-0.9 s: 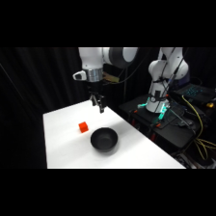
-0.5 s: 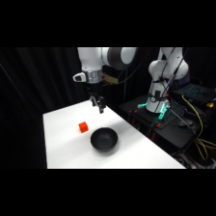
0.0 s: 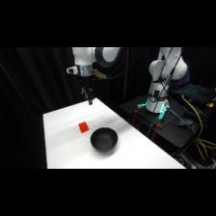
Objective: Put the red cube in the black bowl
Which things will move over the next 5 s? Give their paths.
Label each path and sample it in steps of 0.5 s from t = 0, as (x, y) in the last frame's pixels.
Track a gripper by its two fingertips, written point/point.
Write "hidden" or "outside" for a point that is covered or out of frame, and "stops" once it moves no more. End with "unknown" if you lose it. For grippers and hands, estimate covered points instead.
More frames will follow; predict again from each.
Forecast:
red cube: (83, 127) (83, 127) (83, 127) (83, 127) (83, 127) (82, 123) (81, 116) (88, 120) (96, 125) (101, 134) (103, 140)
gripper: (86, 99)/(91, 104) (81, 109)/(86, 115) (79, 118)/(83, 124) (81, 122)/(85, 129) (83, 126)/(85, 130) (82, 124)/(84, 127) (81, 116)/(83, 119) (86, 115)/(88, 119) (95, 123)/(99, 128) (100, 132)/(105, 137) (100, 135)/(106, 142)

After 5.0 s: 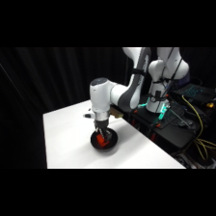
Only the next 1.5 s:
gripper: (100, 135)/(106, 142) (100, 133)/(108, 142) (101, 127)/(108, 136) (99, 117)/(107, 126)

